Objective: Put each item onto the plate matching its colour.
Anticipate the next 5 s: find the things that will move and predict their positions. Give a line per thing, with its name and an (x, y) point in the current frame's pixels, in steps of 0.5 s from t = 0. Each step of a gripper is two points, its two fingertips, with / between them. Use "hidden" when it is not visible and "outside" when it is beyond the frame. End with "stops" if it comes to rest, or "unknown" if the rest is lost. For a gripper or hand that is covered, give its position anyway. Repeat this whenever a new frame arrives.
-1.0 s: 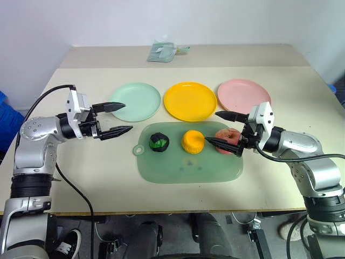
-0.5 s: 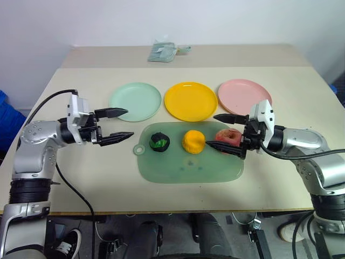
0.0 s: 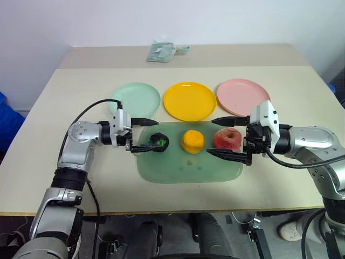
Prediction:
black and green toy fruit: (159, 142) (160, 145) (139, 90) (123, 103) (118, 106) stops
round yellow toy food: (193, 141) (193, 141) (193, 141) (193, 141) (193, 141) (192, 127) (190, 93) (193, 96) stops
pinkish red apple: (228, 141) (228, 141) (228, 141) (228, 141) (228, 141) (228, 141) (228, 141) (228, 141) (228, 140) (234, 124) (241, 100)
left gripper: (159, 124)/(159, 147) (168, 139)/(164, 155) (135, 83)/(148, 95) (119, 77)/(140, 87) (147, 115)/(154, 138) (146, 119)/(152, 143) (140, 104)/(153, 124) (147, 112)/(154, 136) (153, 115)/(158, 140) (151, 111)/(158, 135) (148, 105)/(158, 126)
right gripper: (211, 121)/(205, 150) (212, 120)/(206, 149) (210, 97)/(195, 119) (204, 106)/(191, 128) (195, 126)/(186, 146) (195, 118)/(186, 133) (193, 88)/(182, 98) (219, 105)/(208, 121) (231, 123)/(221, 141) (238, 112)/(226, 125) (246, 89)/(230, 96)

